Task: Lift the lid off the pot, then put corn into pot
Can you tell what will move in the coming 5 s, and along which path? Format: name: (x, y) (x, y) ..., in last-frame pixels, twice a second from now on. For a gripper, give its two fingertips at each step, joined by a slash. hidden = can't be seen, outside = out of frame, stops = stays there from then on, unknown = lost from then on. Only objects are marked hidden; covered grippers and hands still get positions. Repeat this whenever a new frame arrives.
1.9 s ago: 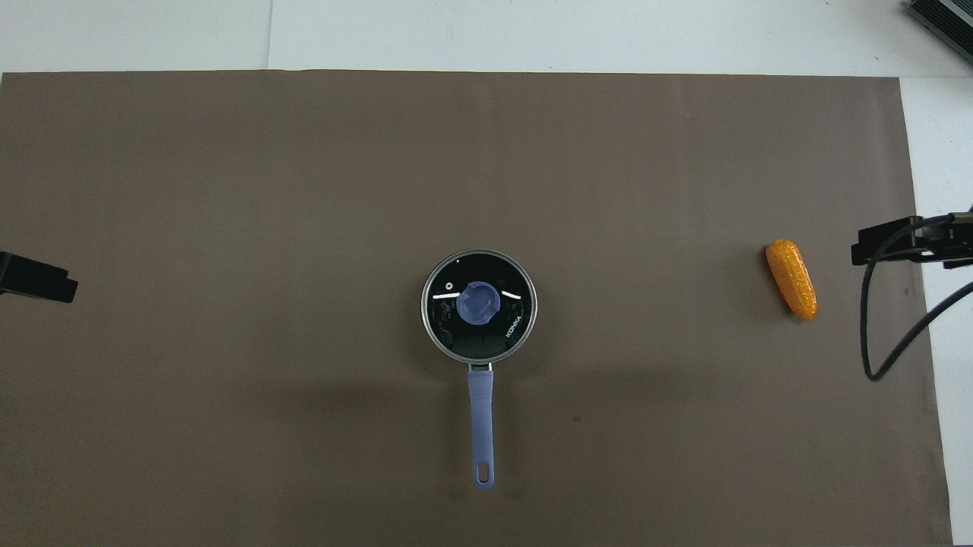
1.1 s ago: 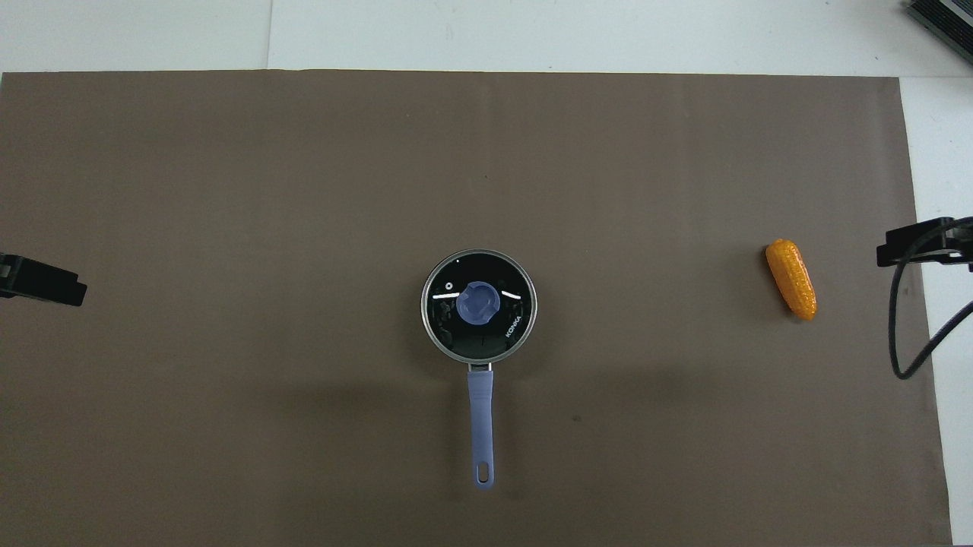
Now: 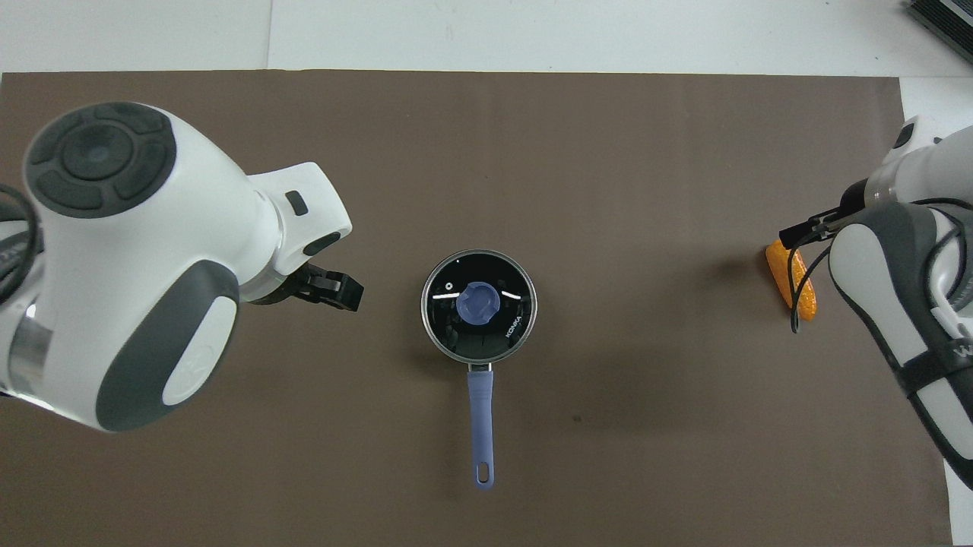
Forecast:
glass lid with blue knob: (479, 305) (479, 305) (479, 305) (479, 305) (479, 305) (486, 308) (480, 305) (441, 288) (328, 254) (225, 262) (182, 295)
orange corn cob: (791, 280) (791, 280) (791, 280) (791, 280) (791, 276) (793, 256) (804, 255) (770, 246) (655, 258) (538, 288) (484, 305)
robot's left gripper: (336, 297)/(263, 277) (431, 303)/(366, 282) (478, 302)/(419, 282) (498, 299)/(440, 280) (501, 307)/(445, 287) (493, 310)/(458, 297) (489, 310)/(453, 297) (449, 287)/(408, 276) (330, 248)/(288, 245) (219, 258)/(179, 253) (181, 299)/(144, 288)
robot's right gripper: (842, 218)/(786, 238) (805, 226)/(757, 247) (804, 241)/(760, 265) (794, 251)/(767, 265) (791, 250)/(772, 259) (788, 226)/(766, 234) (810, 226)/(786, 234) (778, 212)/(752, 219) (656, 233)/(629, 237) (545, 263)/(519, 263) (490, 275)/(465, 276)

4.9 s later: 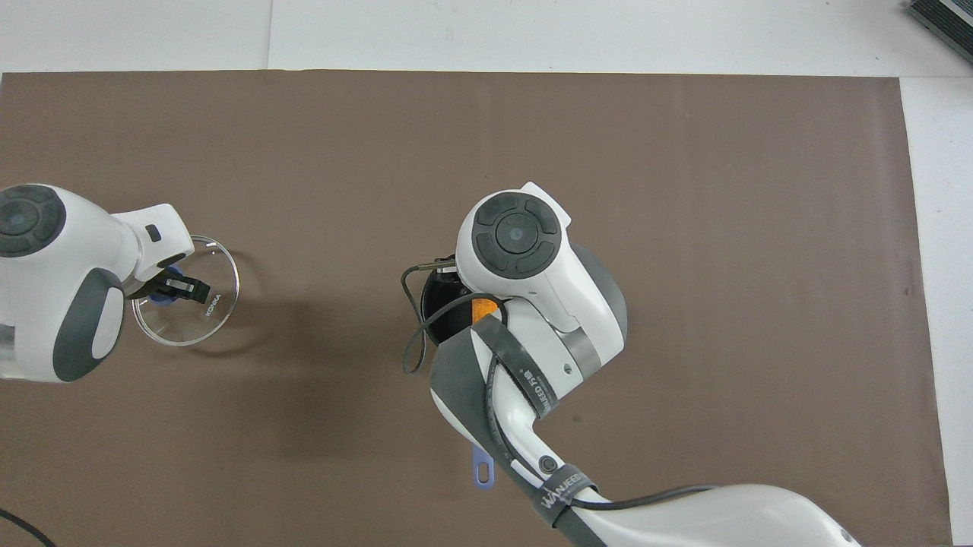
glass lid with blue knob: (185, 292) (169, 307) (155, 321) stops
robot's left gripper: (185, 290)/(147, 280) (157, 324)/(118, 308) (164, 302)/(102, 287) (213, 252)/(152, 253) (183, 252)/(115, 254) (150, 279)/(75, 280) (101, 295)/(14, 294) stops
robot's right gripper: (497, 271)/(472, 272) (491, 285)/(468, 286) (490, 286)/(467, 287) (491, 289)/(468, 290) (497, 286)/(455, 287) (551, 248)/(491, 246) (696, 212)/(624, 203) (818, 233)/(731, 216) (960, 257)/(866, 255) (970, 290)/(885, 287) outside/(902, 279)

